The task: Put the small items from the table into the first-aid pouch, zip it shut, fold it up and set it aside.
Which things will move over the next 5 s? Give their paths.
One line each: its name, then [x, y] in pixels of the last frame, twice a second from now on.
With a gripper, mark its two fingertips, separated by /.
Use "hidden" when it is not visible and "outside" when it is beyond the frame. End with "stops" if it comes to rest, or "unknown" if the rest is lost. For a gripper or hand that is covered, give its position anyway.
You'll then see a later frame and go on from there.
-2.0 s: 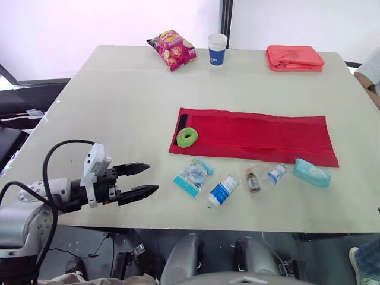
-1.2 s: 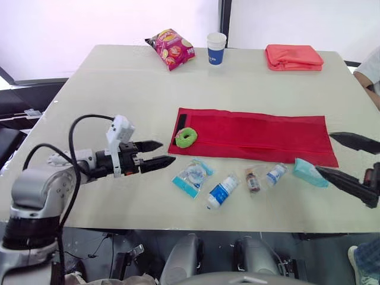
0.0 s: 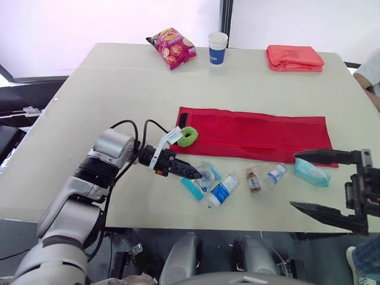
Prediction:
green toy donut: [187, 137] [187, 137] [187, 137] [187, 137] [187, 137] [187, 137] [187, 136] [188, 134] [189, 131] stops
clear and blue packet: [201, 180] [204, 181] [202, 134] [212, 125] [222, 125] [234, 136] [241, 146] [244, 152] [246, 158] [235, 153] [223, 147]
left gripper: [201, 175]/[202, 177] [198, 173]/[198, 175] [190, 132]/[191, 134] [200, 124]/[201, 126] [200, 122]/[203, 125] [185, 128]/[192, 133] [179, 132]/[188, 138] [187, 134]/[193, 138] [194, 136]/[198, 139] [202, 135]/[205, 137] [210, 133]/[212, 136]
right gripper: [294, 154]/[290, 202] [290, 149]/[283, 193] [267, 135]/[249, 147] [232, 122]/[225, 128] [216, 120]/[216, 122] [231, 133]/[230, 135] [240, 144]/[240, 146] [243, 151]/[242, 153] [245, 158]/[245, 160] [234, 153]/[233, 155] [221, 146]/[220, 148]

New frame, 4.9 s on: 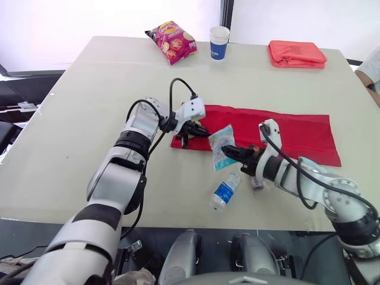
green toy donut: [191, 129] [195, 131] [197, 135] [194, 144] [194, 145] [192, 146] [192, 146] [190, 144] [188, 142] [188, 145] [188, 153]
clear and blue packet: [224, 148] [219, 145] [215, 143] [218, 146] [217, 146] [210, 144] [208, 142] hidden hidden hidden [202, 140]
left gripper: [209, 133]/[211, 135] [215, 134]/[216, 136] [219, 135]/[220, 137] [218, 138]/[218, 140] [217, 140]/[218, 142] [216, 141]/[217, 143] [216, 139]/[216, 141] [212, 137]/[212, 139] [208, 134]/[209, 137] [208, 136]/[209, 138] [211, 140]/[212, 142]
right gripper: [222, 147]/[221, 149] [217, 143]/[216, 145] [213, 141]/[212, 144] [219, 148]/[218, 151] [218, 153]/[217, 155] [214, 147]/[213, 150] [210, 145]/[209, 148] [203, 142]/[202, 144] [197, 139]/[196, 141] [196, 141]/[195, 143] [200, 147]/[199, 149]

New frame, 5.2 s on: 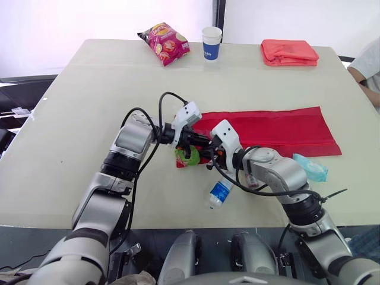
red first-aid pouch: [256, 135] [254, 135] [252, 135] [245, 136] [235, 135] [229, 135] [228, 134] [230, 134] [234, 135] stops
green toy donut: [188, 156] [187, 154] [187, 155] [178, 157] [164, 150] [156, 146] [156, 146] [159, 147] [164, 148] [165, 150] [164, 152]
clear and blue packet: [202, 140] [202, 138] [199, 137] [190, 138] [180, 133] [175, 130] hidden hidden hidden hidden hidden
white bottle with blue label: [221, 190] [220, 189] [216, 184] [217, 183] [219, 183] [221, 183] [221, 183] [221, 183] [221, 183] [219, 183] [216, 182]
left gripper: [213, 141]/[213, 144] [211, 141]/[211, 143] [209, 142]/[210, 144] [200, 143]/[201, 148] [192, 128]/[194, 143] [195, 122]/[197, 141] [213, 131]/[215, 141] [224, 135]/[225, 141] [229, 138]/[230, 141] [230, 139]/[231, 142] [229, 141]/[230, 143]
right gripper: [201, 150]/[200, 152] [201, 148]/[199, 150] [209, 143]/[205, 149] [246, 134]/[231, 156] [299, 139]/[281, 168] [329, 141]/[309, 174] [325, 139]/[305, 172] [300, 150]/[280, 174] [263, 170]/[242, 179] [237, 176]/[222, 179] [220, 172]/[214, 175]

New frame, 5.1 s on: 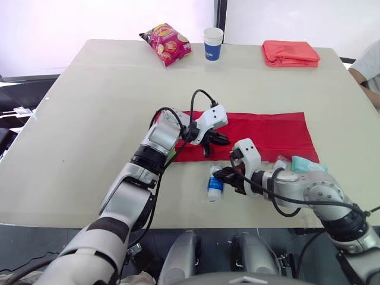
red first-aid pouch: [234, 137] [234, 137] [232, 136] [226, 140] [224, 141] [224, 141] [225, 139] [225, 138] [220, 137] [216, 130] [216, 129]
green toy donut: [164, 153] [164, 153] [164, 154] [169, 173] [170, 176] [170, 176] [170, 173] [172, 172] [166, 170] [154, 152] [150, 146]
clear and blue packet: hidden hidden hidden [176, 151] [176, 151] [176, 151] [176, 148] [177, 147] [170, 146] hidden hidden
white bottle with blue label: [216, 182] [242, 164] [236, 151] [238, 151] [237, 150] [236, 149] [223, 137] hidden [213, 130] [209, 123] [208, 123]
left gripper: [229, 141]/[230, 144] [230, 141]/[230, 144] [230, 140]/[231, 142] [231, 142]/[231, 143] [231, 141]/[232, 143] [232, 141]/[232, 142] [229, 134]/[230, 136] [230, 129]/[231, 131] [221, 133]/[222, 136] [213, 126]/[214, 128] [212, 124]/[214, 129]
right gripper: [216, 172]/[213, 175] [239, 154]/[236, 157] [234, 141]/[231, 144] [238, 141]/[235, 144] [239, 146]/[237, 148] [240, 152]/[239, 154] [228, 139]/[226, 142] [220, 135]/[219, 138] [247, 132]/[236, 144] [313, 138]/[292, 165] [334, 146]/[313, 176]

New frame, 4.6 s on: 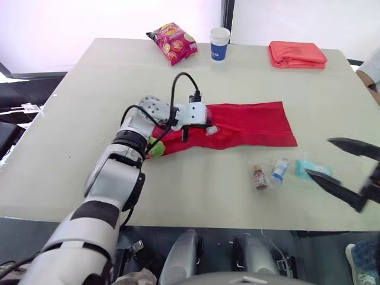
red first-aid pouch: [215, 128] [216, 129] [217, 131] [217, 131] [219, 131] [222, 131] [222, 131] [221, 132] stops
white bottle with blue label: [208, 121] [208, 123] [208, 126] [208, 127] [211, 127] [213, 127] [214, 127] [213, 127] stops
small wrapped white and blue bottle: [279, 171] [279, 171] [280, 171] [280, 170] [280, 170] [281, 169] [286, 165] [270, 157] [239, 148] [226, 146] [225, 148]
left gripper: [212, 123]/[213, 126] [212, 124]/[214, 130] [213, 125]/[215, 135] [216, 127]/[217, 133] [221, 129]/[221, 131] [224, 129]/[225, 131] [225, 129]/[225, 131] [225, 130]/[226, 132] [227, 132]/[228, 133] stops
right gripper: [327, 140]/[305, 170] [336, 147]/[315, 177] [345, 154]/[324, 185] [346, 157]/[324, 187] [317, 165]/[293, 179] [292, 171]/[268, 171] [287, 168]/[275, 167] [268, 157]/[263, 159] [236, 144]/[232, 146] [229, 142]/[221, 146] [239, 146]/[224, 155]

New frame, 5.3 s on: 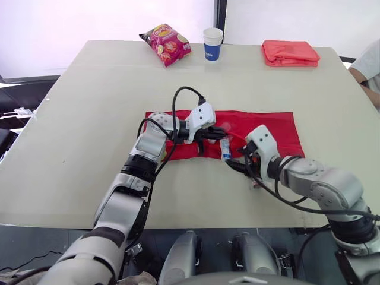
green toy donut: [154, 153] [154, 153] [154, 153] [154, 153] [153, 153] hidden hidden hidden hidden [158, 154] [159, 161]
white bottle with blue label: [211, 129] [211, 129] [212, 129] [217, 126] [218, 126] [215, 126] [218, 126] [222, 126] [223, 126] [223, 126] [220, 124]
small wrapped white and blue bottle: [225, 149] [225, 149] [225, 144] [227, 131] [227, 129] [224, 131] [226, 131] [230, 130] [232, 130] [232, 130] [229, 126]
wrapped brown vial: [256, 177] [256, 177] [256, 177] [256, 177] [256, 177] [258, 177] [260, 178] [260, 178] [259, 176] [242, 148] [242, 140]
right gripper: [237, 150]/[225, 160] [230, 161]/[228, 163] [227, 158]/[225, 160] [228, 143]/[227, 146] [244, 137]/[238, 147] [319, 153]/[299, 178] [348, 174]/[326, 196] [290, 176]/[269, 187] [260, 177]/[254, 179] [244, 150]/[236, 154] [242, 141]/[235, 143]

